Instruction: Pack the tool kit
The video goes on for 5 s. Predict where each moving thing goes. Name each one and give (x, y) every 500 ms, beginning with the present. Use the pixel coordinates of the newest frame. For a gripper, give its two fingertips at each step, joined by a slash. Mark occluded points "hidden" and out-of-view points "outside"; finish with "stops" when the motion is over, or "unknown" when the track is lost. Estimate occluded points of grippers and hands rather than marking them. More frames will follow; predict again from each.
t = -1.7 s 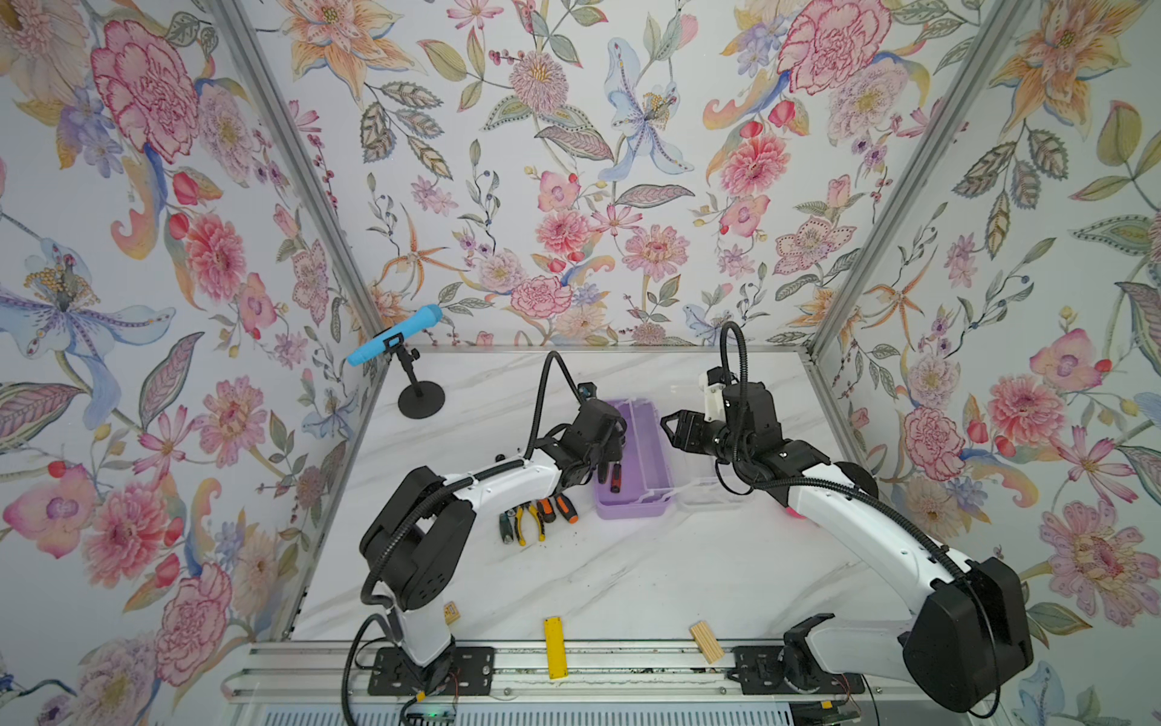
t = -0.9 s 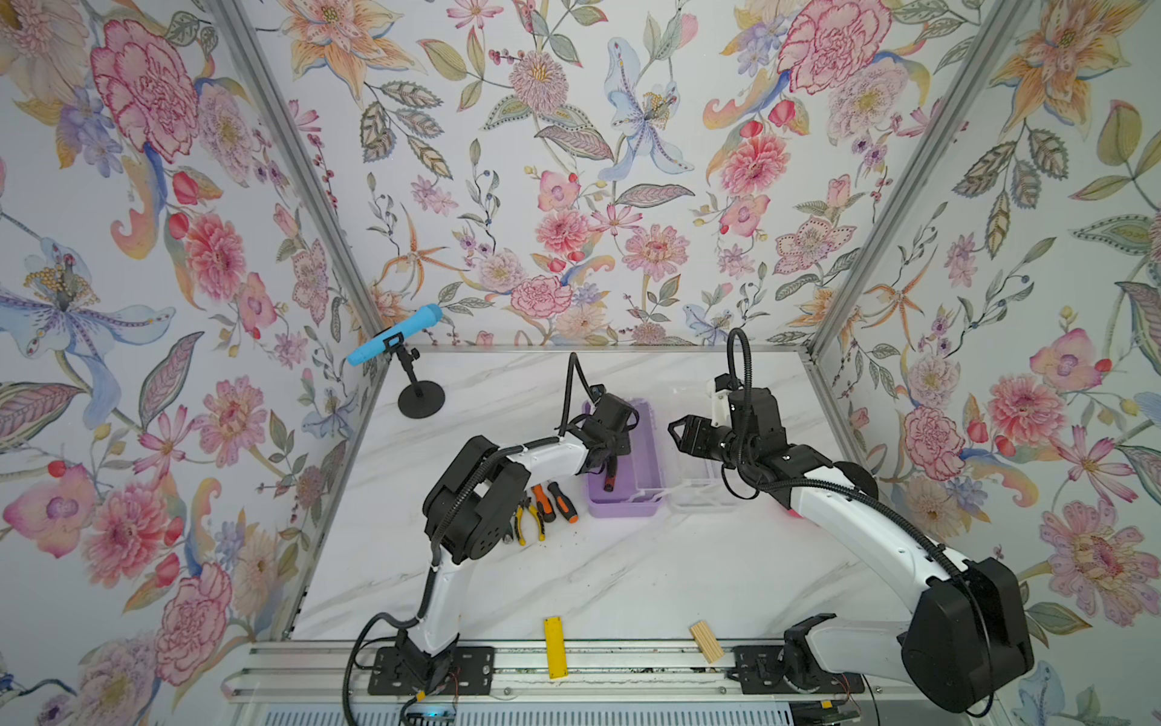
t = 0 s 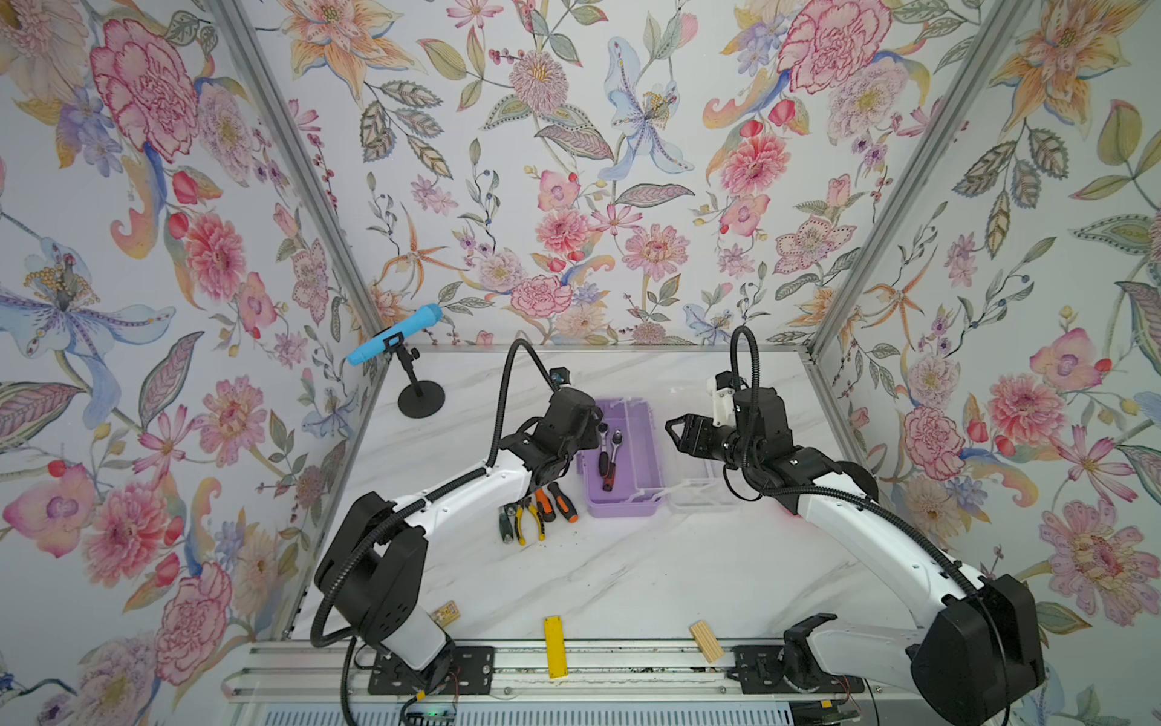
teal-handled wrench: (504, 514) (504, 514) (504, 514) (504, 514) (504, 512) (502, 508) (501, 497) hidden (615, 454) stops
robot's left gripper: (574, 420)/(592, 415) (500, 483)/(518, 475) (492, 495)/(505, 488) (493, 498)/(504, 491) (497, 494)/(503, 490) (497, 491)/(502, 489) (505, 468)/(510, 466) (598, 429)/(603, 428) (616, 434)/(621, 433) (625, 442)/(630, 441) (619, 439)/(632, 437)
robot's right gripper: (667, 425)/(689, 428) (634, 449)/(656, 448) (629, 448)/(652, 447) (630, 449)/(653, 449) (632, 449)/(655, 450) (632, 448)/(655, 448) (632, 447)/(654, 448) (645, 435)/(667, 437) (655, 438)/(677, 441) stops

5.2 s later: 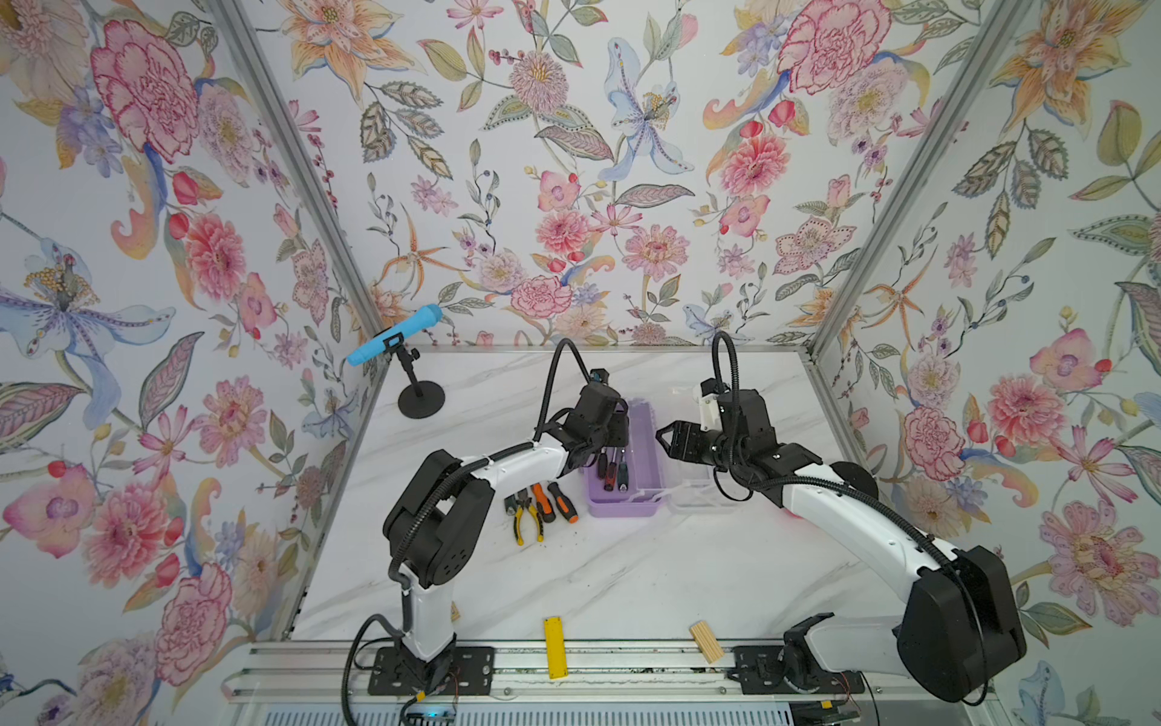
robot's left gripper: (613, 423)/(631, 420) (570, 430)/(588, 425) (604, 435)/(614, 434) (622, 439)/(631, 439) (619, 438)/(630, 437) (611, 437)/(618, 436) (599, 426)/(603, 425) (548, 439)/(563, 434) (499, 475)/(513, 469) (500, 475)/(513, 470) (508, 466)/(513, 464)
robot's right gripper: (658, 433)/(681, 436) (653, 438)/(676, 440) (651, 438)/(674, 440) (650, 438)/(674, 441) (651, 435)/(675, 437) (651, 432)/(675, 435) (652, 432)/(677, 435) (646, 424)/(670, 426) (631, 432)/(655, 433) stops

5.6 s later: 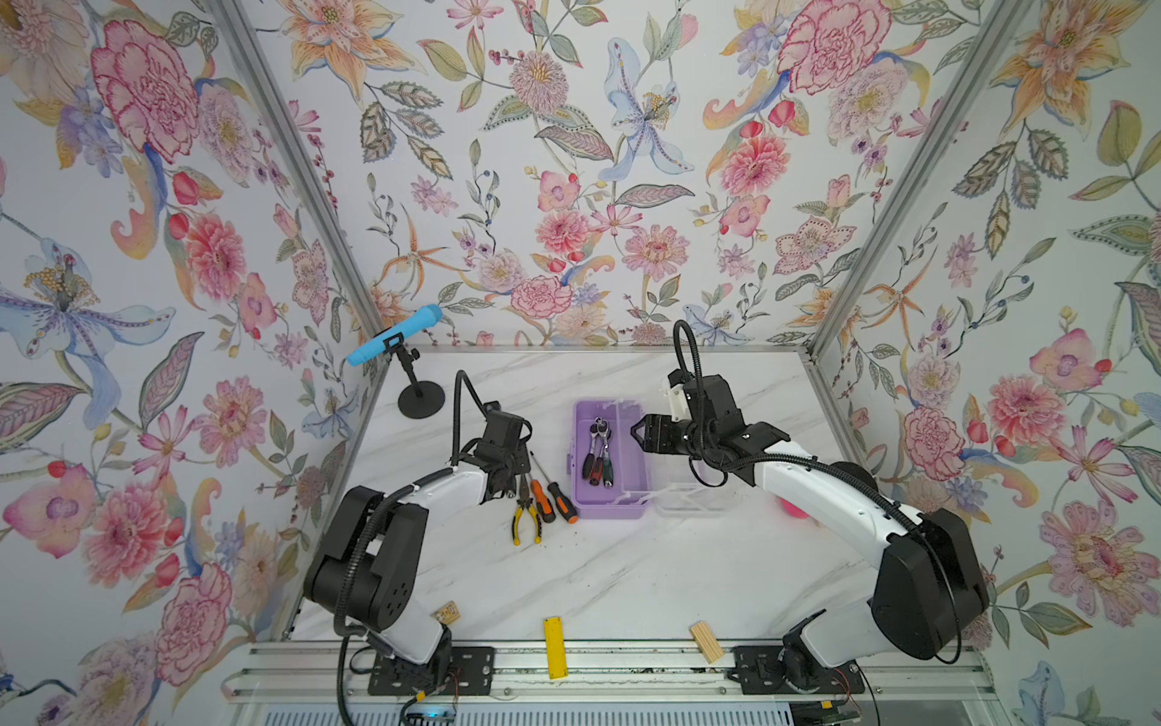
teal-handled ratchet: (508, 472) hidden (602, 454) (600, 455) (599, 456) (599, 456) (599, 456) (599, 456) (599, 456) (599, 456) hidden
yellow-handled pliers: (526, 515) (526, 515) (526, 515) (526, 515) (526, 515) (526, 515) (526, 515) (526, 514) (525, 511) (517, 496) (551, 462)
robot's left gripper: (511, 453)/(516, 452) (594, 409)/(599, 408) (601, 427)/(612, 424) (586, 424)/(599, 420) (573, 420)/(588, 416) (526, 463)/(544, 458) (502, 512)/(521, 506) (509, 526)/(524, 521) (513, 525)/(520, 523) (503, 526)/(508, 525) (554, 466)/(559, 465)
robot's right gripper: (632, 429)/(657, 430) (640, 426)/(664, 428) (649, 431)/(674, 433) (649, 430)/(675, 433) (648, 427)/(674, 429) (625, 447)/(650, 444) (610, 461)/(636, 455) (612, 466)/(638, 460) (614, 468)/(640, 463) (617, 467)/(643, 463) (664, 425)/(691, 426)

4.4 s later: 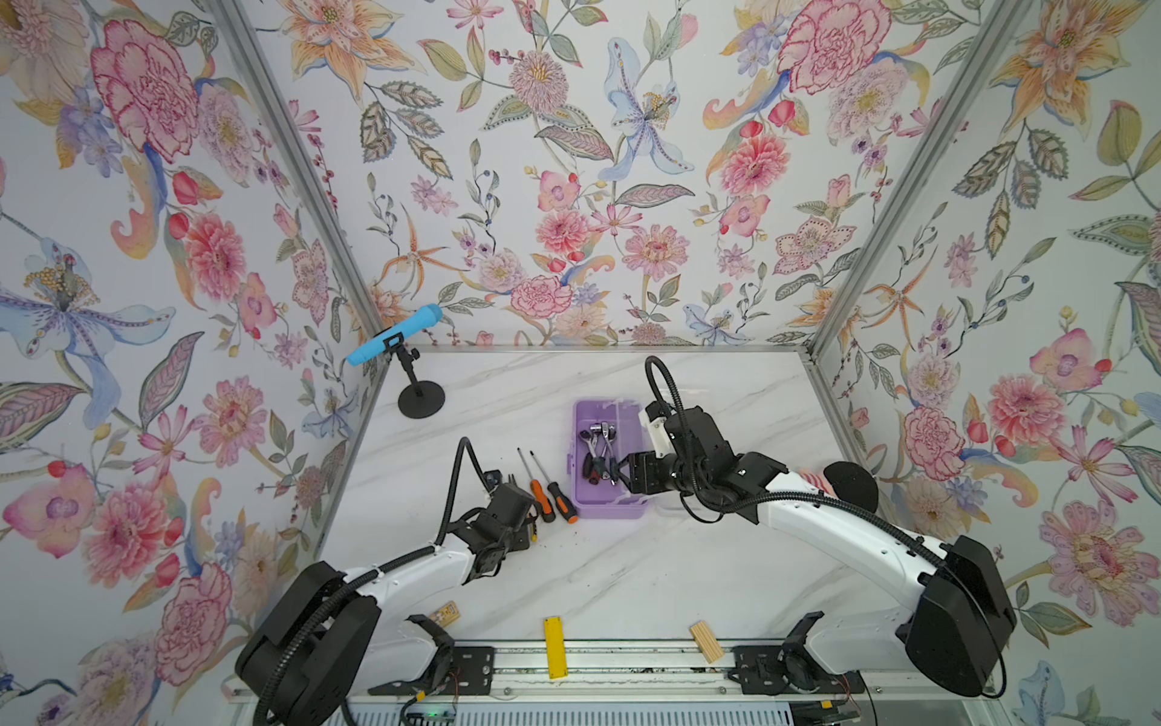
yellow-handled pliers: (521, 508) (533, 469) (599, 442) (645, 428) (646, 435) stops
robot's left gripper: (509, 527)/(514, 526) (529, 477)/(534, 476) (611, 441)/(616, 441) (633, 443)/(638, 443) (635, 450)/(640, 450) (629, 442)/(642, 441) (559, 454)/(582, 450) (518, 477)/(544, 468) (526, 488)/(548, 481) (532, 489)/(544, 485) (522, 489)/(532, 485)
robot's right gripper: (616, 468)/(641, 464) (643, 440)/(670, 438) (677, 422)/(704, 424) (680, 427)/(708, 430) (684, 434)/(711, 437) (684, 436)/(711, 439) (638, 451)/(666, 447) (612, 465)/(641, 458) stops

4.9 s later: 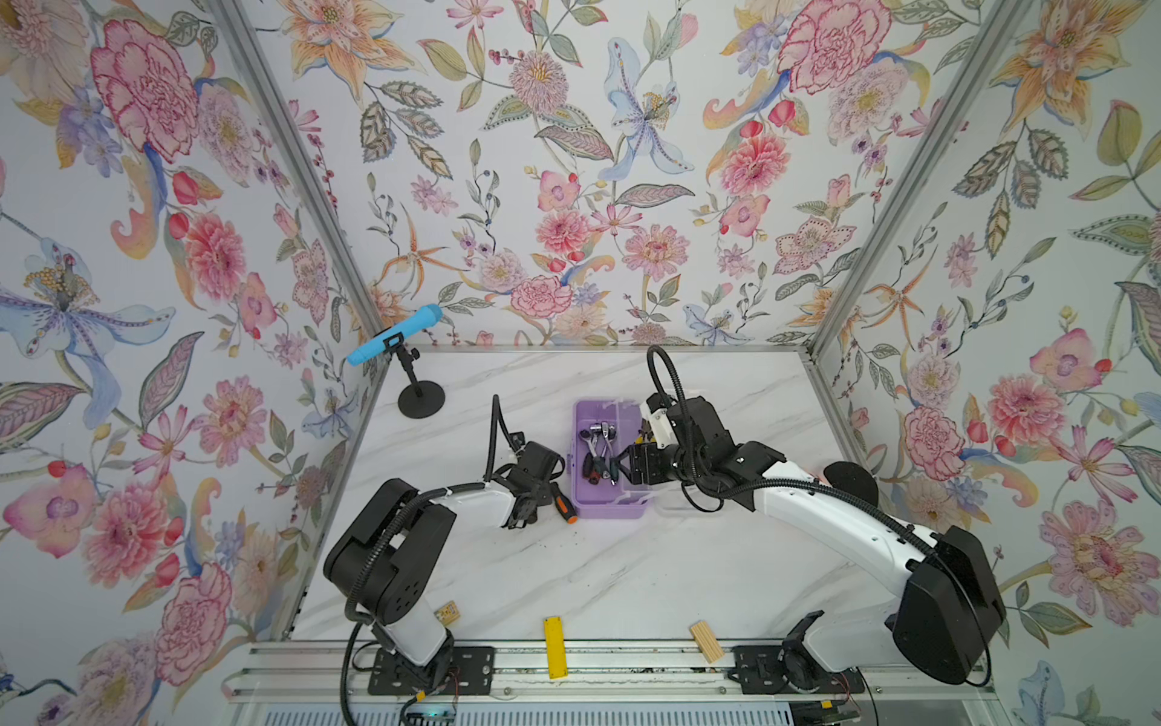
orange-handled screwdriver: (528, 481) (542, 439) (650, 419) (678, 427) (682, 430) (686, 436) stops
robot's left gripper: (525, 488)/(534, 484) (547, 444)/(557, 440) (664, 416)/(674, 414) (680, 428)/(690, 426) (683, 432)/(692, 429) (688, 437)/(696, 432) (683, 441)/(693, 435) (672, 439)/(687, 432) (571, 465)/(586, 459) (527, 496)/(539, 489) (524, 496)/(535, 489)
robot's right gripper: (616, 460)/(644, 456) (641, 443)/(669, 441) (694, 428)/(722, 433) (705, 433)/(732, 440) (711, 440)/(737, 446) (715, 443)/(741, 450) (713, 446)/(739, 453) (709, 445)/(734, 453) (615, 417)/(643, 410) (540, 456)/(559, 444) (538, 473)/(550, 465)

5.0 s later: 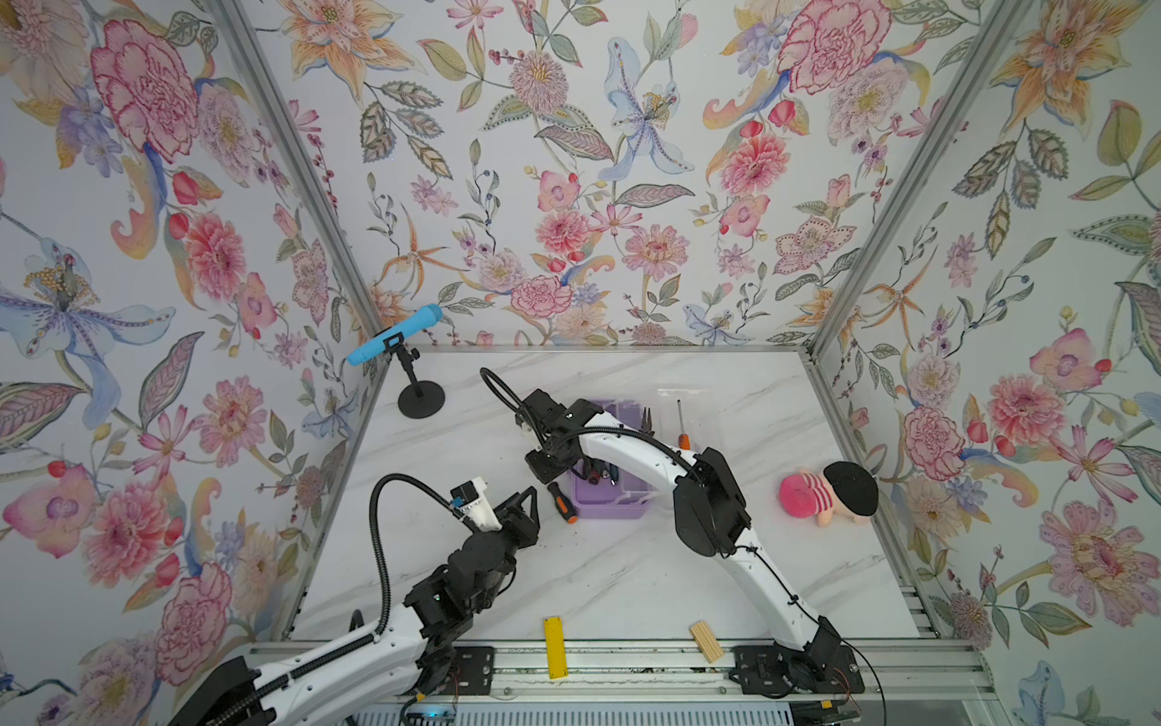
black screwdriver with orange trim: (555, 490) (555, 490) (557, 492) (561, 470) (565, 443) (611, 408) (681, 423) (709, 432) (706, 439) stops
robot's left gripper: (524, 496)/(535, 489) (519, 498)/(530, 491) (510, 497)/(521, 489) (514, 496)/(526, 488) (517, 488)/(529, 481) (545, 456)/(559, 451) (575, 438)/(589, 434) stops
robot's right gripper: (538, 473)/(550, 465) (539, 478)/(548, 471) (545, 478)/(548, 476) (544, 476)/(545, 476) (541, 446)/(542, 446) (603, 394)/(604, 394) (694, 413)/(695, 413) (709, 412)/(710, 412) (701, 423)/(702, 423) (695, 431)/(708, 430) (695, 421)/(718, 420)

